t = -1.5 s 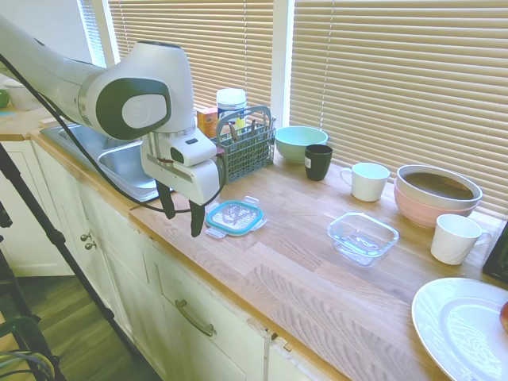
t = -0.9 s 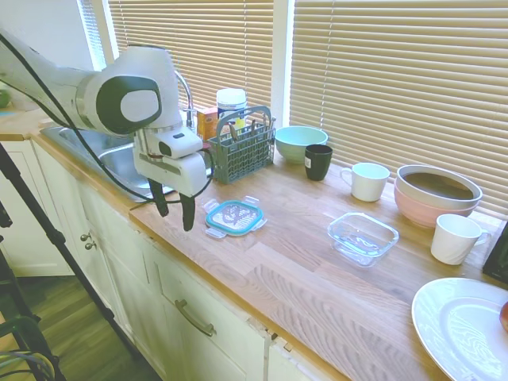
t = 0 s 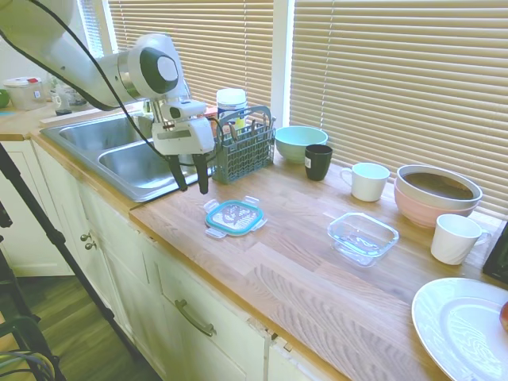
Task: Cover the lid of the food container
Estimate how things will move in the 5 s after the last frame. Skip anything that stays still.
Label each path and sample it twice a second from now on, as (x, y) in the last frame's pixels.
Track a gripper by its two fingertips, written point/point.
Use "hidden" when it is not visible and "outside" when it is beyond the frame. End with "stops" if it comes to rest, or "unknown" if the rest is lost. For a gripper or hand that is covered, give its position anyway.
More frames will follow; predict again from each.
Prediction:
clear lid with teal rim: (235, 217) (235, 217) (235, 217) (235, 217) (235, 217) (235, 218) (240, 220) (236, 216) (233, 212) (230, 207) (224, 189)
gripper: (205, 189)/(186, 187) (211, 195)/(193, 195) (214, 204)/(196, 205) (225, 202)/(206, 204) (228, 202)/(210, 204) (227, 203)/(211, 205) (223, 206)/(214, 208) (220, 208)/(219, 208) (217, 204)/(217, 204) (214, 182)/(214, 182) (216, 160)/(216, 160)

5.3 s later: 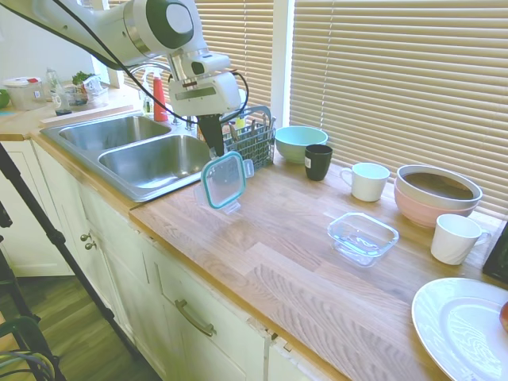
clear lid with teal rim: (224, 180) (243, 171) (272, 178) (292, 185) (309, 186) (325, 190) (336, 190) (343, 195) (347, 203) (347, 214) (346, 225)
gripper: (220, 152)/(220, 152) (236, 143)/(236, 143) (270, 147)/(270, 147) (292, 155)/(292, 155) (309, 158)/(309, 158) (327, 160)/(327, 160) (340, 160)/(340, 160) (347, 167)/(347, 167) (359, 180)/(359, 180) (365, 200)/(365, 200) (371, 222)/(371, 222)

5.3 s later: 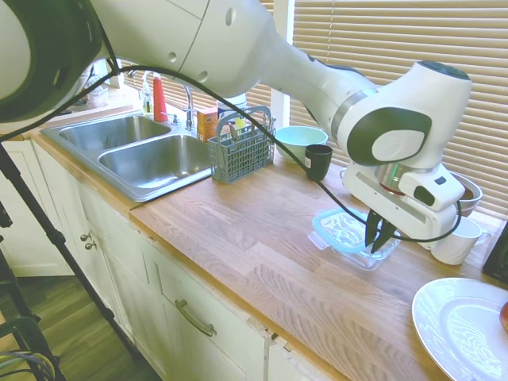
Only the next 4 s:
clear lid with teal rim: (344, 231) (359, 230) (369, 230) stops
gripper: (371, 243)/(371, 243) (386, 247)/(386, 247) (404, 229)/(404, 229) (413, 238)/(413, 238) (410, 242)/(410, 242) (408, 241)/(406, 240) (407, 240)/(391, 230) (422, 248)/(389, 227) (377, 189)/(342, 175)

